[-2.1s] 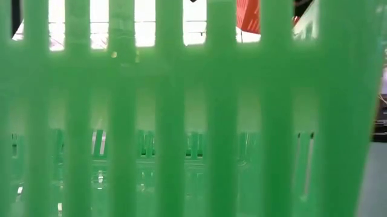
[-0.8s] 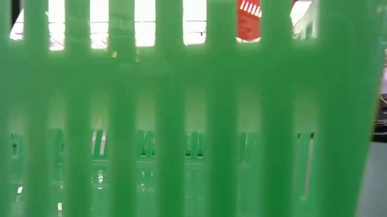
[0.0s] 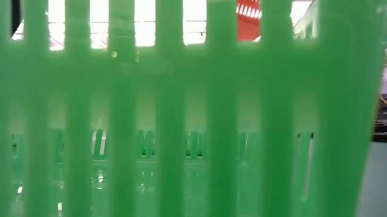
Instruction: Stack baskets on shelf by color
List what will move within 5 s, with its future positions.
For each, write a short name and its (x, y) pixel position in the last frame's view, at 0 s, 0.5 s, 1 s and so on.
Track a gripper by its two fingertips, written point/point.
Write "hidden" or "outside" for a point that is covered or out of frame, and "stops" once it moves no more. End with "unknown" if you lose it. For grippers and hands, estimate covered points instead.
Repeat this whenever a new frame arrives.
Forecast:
small red basket: (250, 18) (245, 24) (206, 44) hidden hidden hidden hidden hidden hidden hidden hidden
robot's left gripper: outside (239, 5)/(239, 5) (199, 39)/(199, 39) (199, 54)/(199, 54) (208, 63)/(208, 63) (205, 61)/(206, 58) (222, 27)/(224, 19) outside outside outside (267, 2)/outside

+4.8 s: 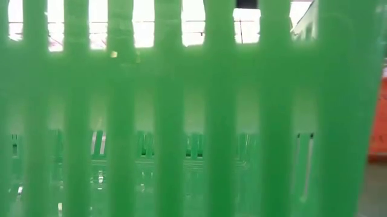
small red basket: (375, 117) hidden hidden hidden hidden (259, 41) (240, 21) (208, 24) hidden hidden hidden
robot's left gripper: (266, 4)/outside (293, 10)/outside (276, 47)/(289, 36) (267, 58)/(278, 48) (282, 41)/(282, 40) (285, 25)/(285, 25) outside (208, 28)/(208, 28) (214, 52)/(214, 52) (208, 57)/(208, 57) (210, 54)/(211, 54)
robot's right gripper: outside (342, 91)/(342, 91) (301, 88)/(301, 88) (287, 77)/(287, 78) (288, 41)/(288, 41) (306, 14)/(298, 20) outside outside outside outside outside

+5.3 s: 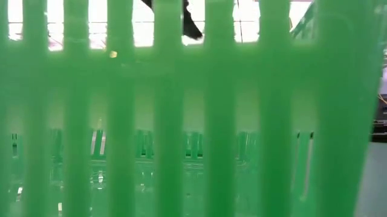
small green basket: hidden hidden hidden hidden hidden hidden (170, 17) (237, 10) hidden hidden hidden
robot's left gripper: (198, 38)/(201, 37) (140, 38)/(143, 32) (90, 95)/(97, 93) (75, 120)/(83, 120) (80, 114)/(81, 114) outside outside (245, 10)/(245, 10) (254, 51)/(254, 51) (249, 59)/(250, 59) (247, 61)/(248, 61)

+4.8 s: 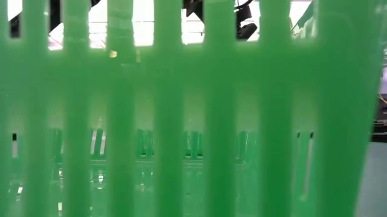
robot's left gripper: (249, 59)/(250, 59) (246, 61)/(250, 61) (244, 62)/(249, 62) (239, 68)/(243, 69) (250, 63)/(253, 62) (241, 66)/(245, 67) (229, 25)/(232, 23) (254, 32)/(262, 21) (253, 58)/(267, 47) (249, 96)/(265, 86) (233, 103)/(251, 93)

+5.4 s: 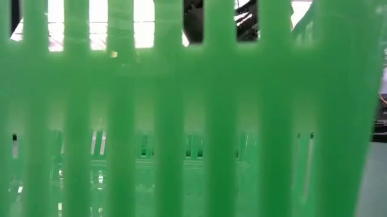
large green basket: (175, 109) (177, 110) (177, 110) (184, 109) (190, 107) stops
robot's left gripper: (240, 117)/(259, 108) (242, 133)/(262, 124) (248, 109)/(249, 108) outside outside (240, 22)/(240, 22) (247, 52)/(247, 52) (247, 50)/(247, 50) (245, 53)/(246, 53) (243, 54)/(244, 55) (224, 40)/(229, 41)

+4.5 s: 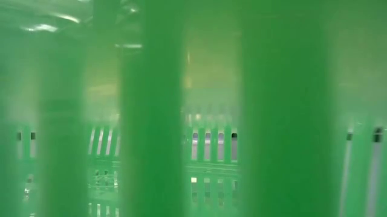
large green basket: (190, 107) (190, 107) (190, 107) (190, 107) (224, 111) (251, 116) (253, 119) (253, 119) (261, 120) (266, 120) (252, 99)
robot's left gripper: (243, 54)/(244, 55) (224, 40)/(229, 41) (180, 40)/(184, 38) (178, 60)/(166, 44) (155, 96)/(123, 78) (205, 102)/(207, 100) (221, 77)/(223, 71) (197, 75)/(172, 76) (191, 95)/(187, 95) (198, 76)/(197, 76) (204, 104)/(177, 109)

